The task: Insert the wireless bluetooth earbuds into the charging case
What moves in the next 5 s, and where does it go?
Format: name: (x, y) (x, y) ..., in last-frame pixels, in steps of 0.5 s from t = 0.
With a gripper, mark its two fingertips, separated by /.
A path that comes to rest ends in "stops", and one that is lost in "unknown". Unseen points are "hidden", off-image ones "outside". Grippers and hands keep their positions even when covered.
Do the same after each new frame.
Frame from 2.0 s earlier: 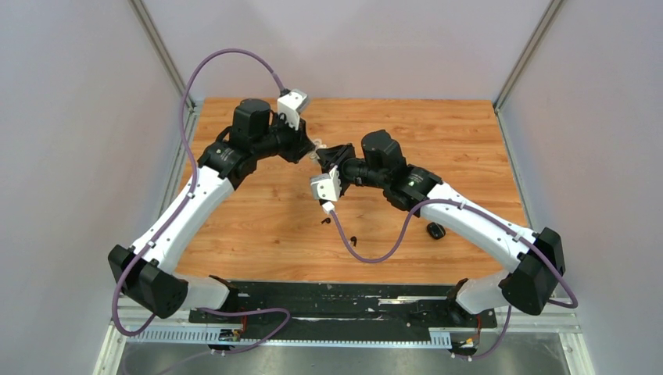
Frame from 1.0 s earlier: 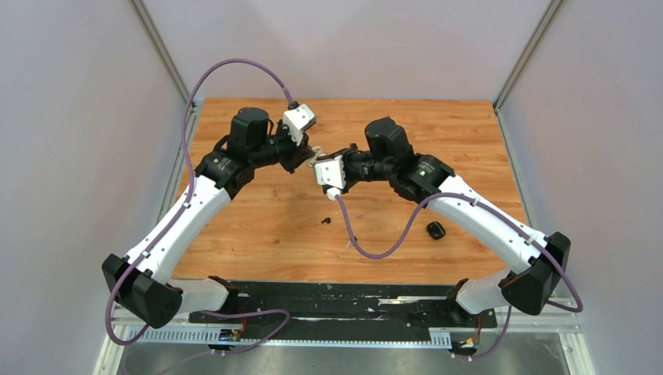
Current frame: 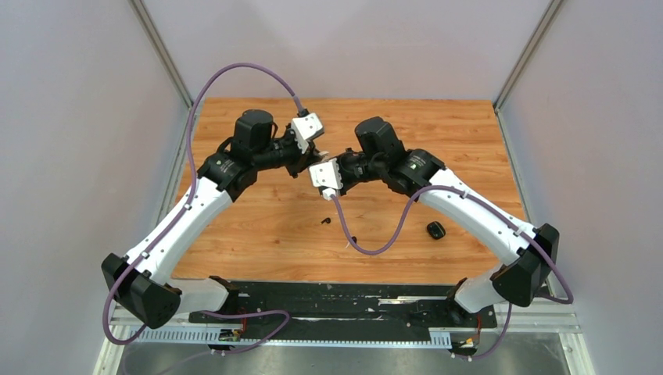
white charging case: (321, 161) (324, 163) (325, 164) (326, 164) hidden (328, 165) (328, 165) hidden (330, 185) (332, 176) (336, 170)
robot's left gripper: (321, 155)/(323, 157) (323, 161)/(324, 164) (324, 160)/(325, 163) (327, 161)/(328, 164) (328, 163)/(329, 165) (329, 161)/(330, 164) (329, 160)/(330, 163) (331, 170)/(332, 172) (330, 176)/(331, 178) (331, 163)/(331, 165) (335, 160)/(335, 162)
robot's right gripper: (319, 175)/(318, 170) (319, 179)/(317, 172) (320, 178)/(317, 169) (323, 179)/(320, 169) (325, 184)/(322, 170) (326, 186)/(323, 168) (325, 185)/(323, 167) (319, 169)/(320, 147) (333, 164)/(343, 129) (351, 186)/(358, 162) (342, 188)/(344, 168)

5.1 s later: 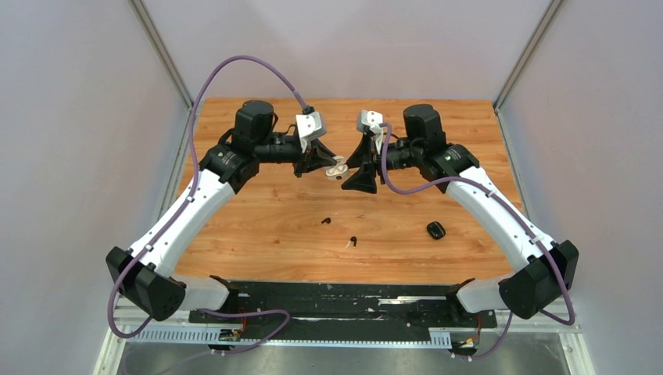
white charging case: (337, 169) (338, 166) (337, 166) (337, 166) (337, 166) (337, 164) (372, 162) (387, 178) (395, 183) stops
robot's left gripper: (336, 159)/(337, 162) (339, 156)/(339, 158) (333, 148)/(337, 164) (328, 139)/(336, 154) (336, 152)/(337, 162) (336, 154)/(335, 165) (315, 128)/(323, 146) (294, 160)/(309, 174) (290, 161)/(305, 176) (290, 162)/(306, 177) (292, 157)/(310, 168)
robot's right gripper: (341, 186)/(343, 168) (340, 174)/(341, 170) (340, 175)/(341, 170) (340, 175)/(341, 170) (340, 175)/(340, 170) (338, 171)/(339, 166) (373, 167)/(376, 164) (392, 186)/(396, 187) (394, 184)/(403, 187) (410, 174)/(427, 179) (422, 216)/(444, 211)

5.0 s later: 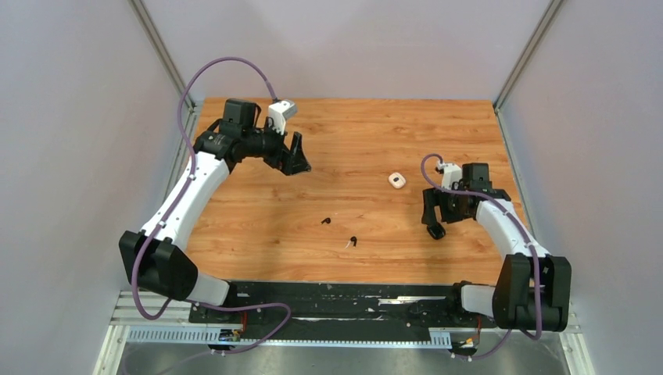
black charging case: (436, 230) (436, 230) (436, 230) (423, 210) (385, 175) (339, 137) (337, 134) (336, 132) (327, 135) (327, 146) (330, 151)
robot's left gripper: (293, 156)/(311, 168) (294, 151)/(312, 162) (295, 152)/(313, 162) (303, 152)/(319, 160) (325, 138)/(335, 153) (328, 131)/(337, 150) (330, 128)/(337, 142) (333, 133)/(336, 138) (331, 139)/(333, 145) (327, 148)/(326, 156) (331, 151)/(330, 159)
robot's right gripper: (422, 221)/(444, 216) (425, 233)/(440, 227) (428, 234)/(442, 228) (421, 225)/(430, 218) (353, 166)/(358, 150) (333, 147)/(337, 130) (328, 147)/(333, 130) (328, 142)/(332, 126) (336, 150)/(348, 114) (341, 161)/(346, 137) (337, 158)/(341, 139)

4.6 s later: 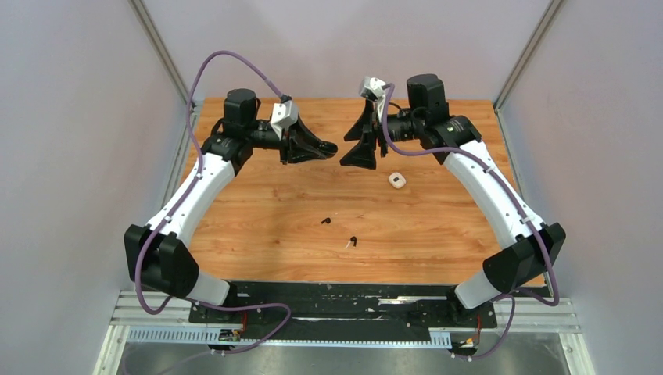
robot's right gripper: (340, 161)/(344, 140) (335, 156)/(341, 138) (342, 138)/(351, 125) (345, 147)/(351, 131) (340, 156)/(342, 144) (341, 152)/(342, 146) (339, 149)/(340, 144) (334, 146)/(336, 139) (331, 146)/(333, 140) (342, 150)/(345, 142) (339, 154)/(340, 149)

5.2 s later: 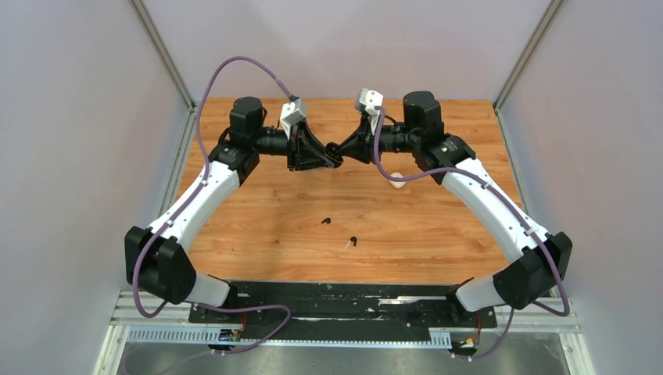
black charging case: (334, 153) (334, 154) (334, 167) (332, 165) (332, 164) (332, 165) (330, 166) (326, 159) (315, 153) (306, 154) (304, 154)
robot's left gripper: (335, 158)/(334, 164) (331, 153)/(334, 166) (323, 141)/(327, 157) (328, 145)/(332, 157) (332, 150)/(334, 157) (333, 154)/(333, 156) (330, 157)/(330, 159) (324, 149)/(326, 151) (305, 140)/(306, 142) (298, 146)/(300, 147) (297, 146)/(299, 147)
robot's right gripper: (337, 153)/(338, 149) (339, 151)/(340, 149) (339, 161)/(339, 159) (338, 159)/(338, 157) (335, 156)/(335, 154) (335, 156)/(336, 153) (347, 139)/(359, 114) (361, 190)/(368, 176) (356, 226)/(356, 216) (355, 245)/(355, 237) (352, 243)/(352, 234)

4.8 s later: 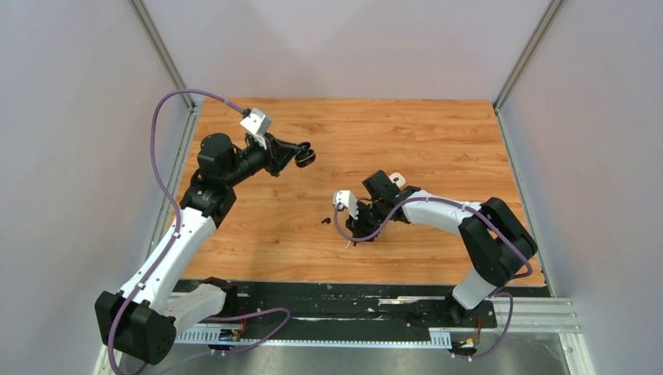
black earbud: (353, 240) (353, 240) (354, 239) (354, 234) (355, 203) (352, 163) (334, 149) (317, 148) hidden hidden hidden
robot's left gripper: (297, 146)/(299, 147) (296, 146)/(298, 147) (294, 150)/(296, 151) (293, 153)/(294, 155) (293, 151)/(295, 153) (297, 142)/(298, 143) (308, 145)/(309, 147) stops
robot's right gripper: (353, 241)/(353, 232) (351, 241)/(352, 234) (352, 239)/(352, 235) (353, 232)/(353, 228) (353, 215)/(354, 211) (354, 150)/(355, 145) (332, 149)/(333, 144) (314, 149)/(314, 144) stops

